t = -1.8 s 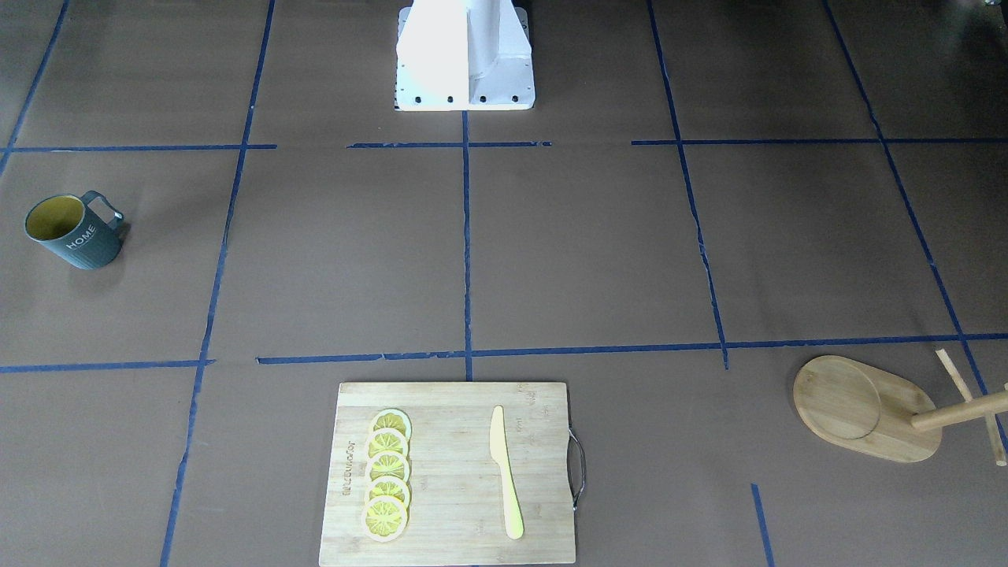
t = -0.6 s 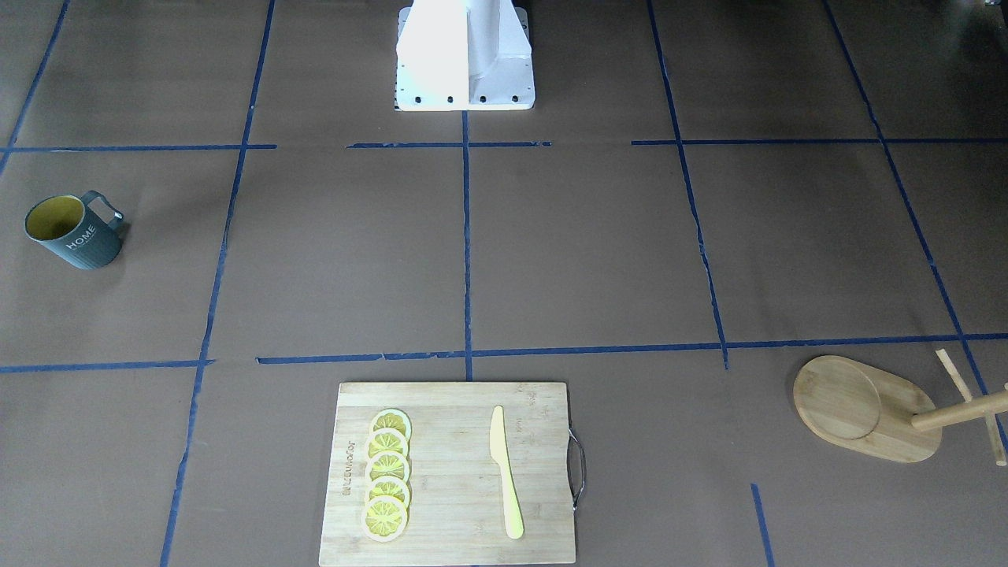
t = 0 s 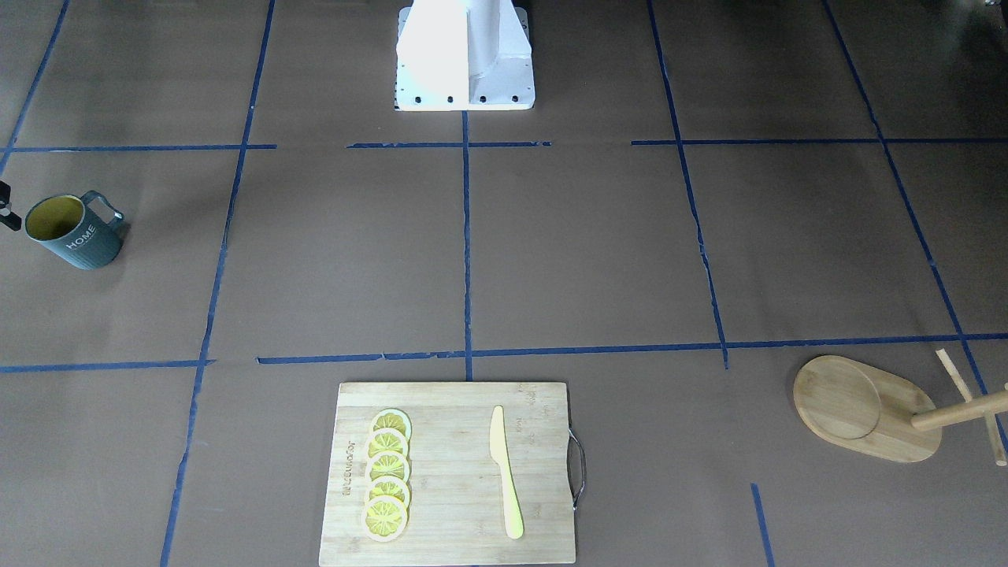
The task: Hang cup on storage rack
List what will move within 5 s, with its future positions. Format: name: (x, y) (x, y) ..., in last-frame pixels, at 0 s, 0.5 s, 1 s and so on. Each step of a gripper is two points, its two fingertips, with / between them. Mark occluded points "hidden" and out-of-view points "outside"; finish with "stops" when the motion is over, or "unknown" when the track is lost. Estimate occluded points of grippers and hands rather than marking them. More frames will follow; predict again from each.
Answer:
blue mug: (76, 230) (76, 230) (75, 229) (74, 228) (168, 232) (268, 236) (378, 237) (464, 235) (473, 236) stops
robot's right gripper: (14, 219)/outside (47, 215)/outside (62, 219)/(8, 235) (44, 232)/(40, 233) (65, 239)/(62, 240) (184, 249)/(181, 250) (358, 229)/(356, 229) (446, 225)/(444, 224) (451, 223)/(448, 222) (468, 223)/(434, 215) (398, 233)/(336, 229)

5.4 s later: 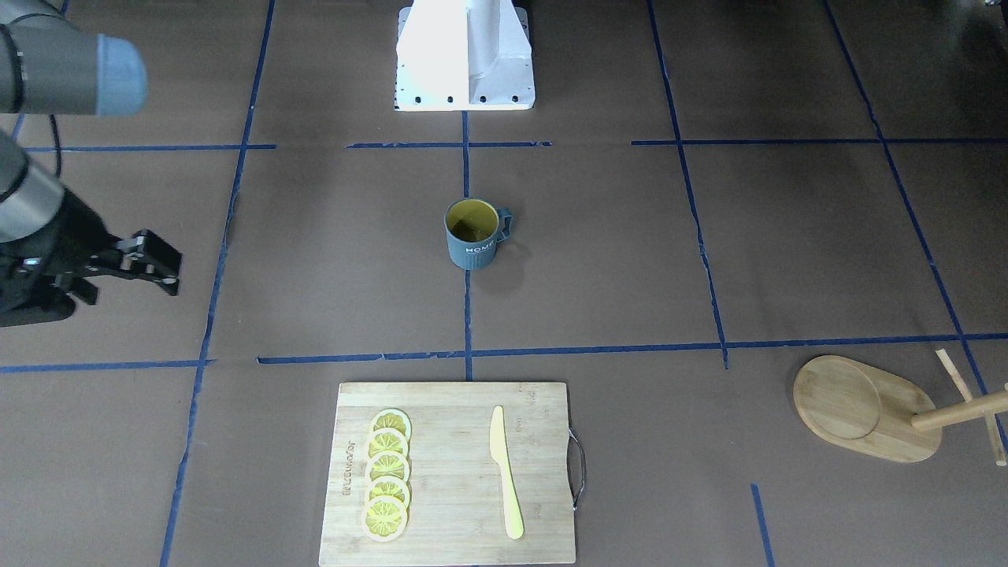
robot's left gripper: outside outside outside outside/(979, 202) (885, 250)/(834, 213) (710, 266)/(664, 229) (578, 230)/(540, 193) (531, 212)/(498, 174) (526, 224)/(492, 188) (520, 248)/(487, 213) (508, 254)/(478, 221)
robot's right gripper: (193, 279)/(119, 286) outside outside outside stops

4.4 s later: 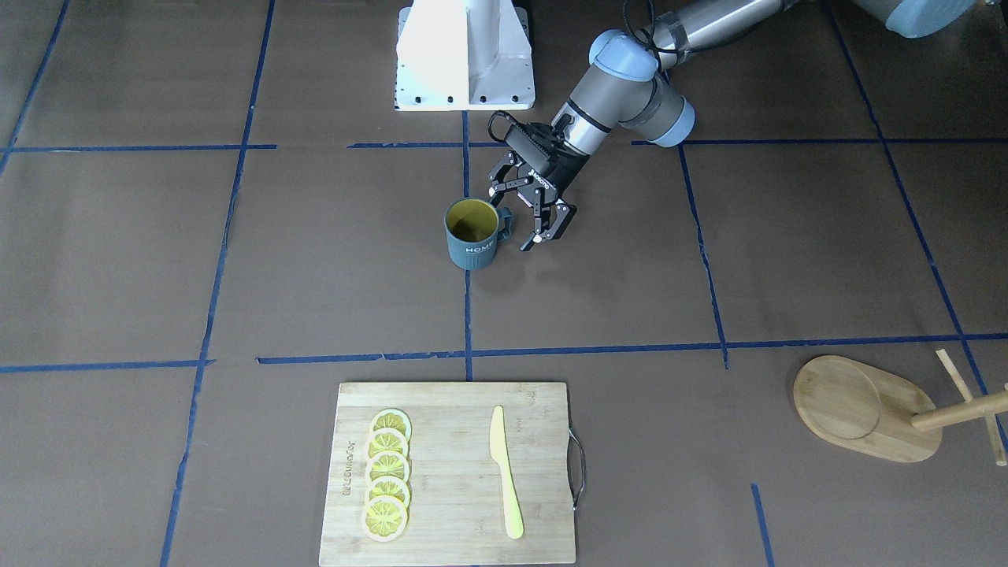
blue mug: (476, 233) (472, 239) (469, 244) (462, 237) (504, 273) (580, 306) (679, 335) (768, 356) (836, 362) (904, 368) (957, 373)
robot's left gripper: (521, 246)/(488, 210) (509, 254)/(479, 221) (495, 246)/(477, 227) (480, 232)/(472, 223) (499, 250)/(489, 242) (559, 287)/(549, 282) (655, 314)/(649, 314) (733, 315)/(737, 318) (833, 329)/(847, 334) (903, 330)/(922, 336) (939, 329)/(959, 334)

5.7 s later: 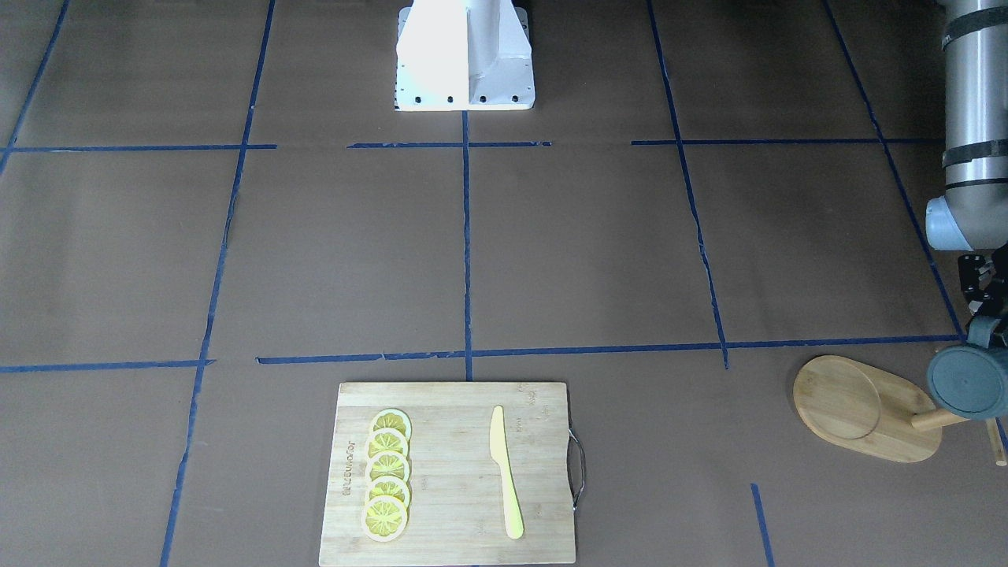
blue mug: (977, 378) (979, 375) (981, 375) (982, 384) (981, 399) stops
robot's left gripper: (967, 336)/(988, 341) (971, 333)/(992, 337) (973, 335)/(994, 340) (970, 339)/(995, 346) (948, 326)/outside (946, 287)/outside (933, 217)/(1004, 210) (990, 201)/outside outside outside outside

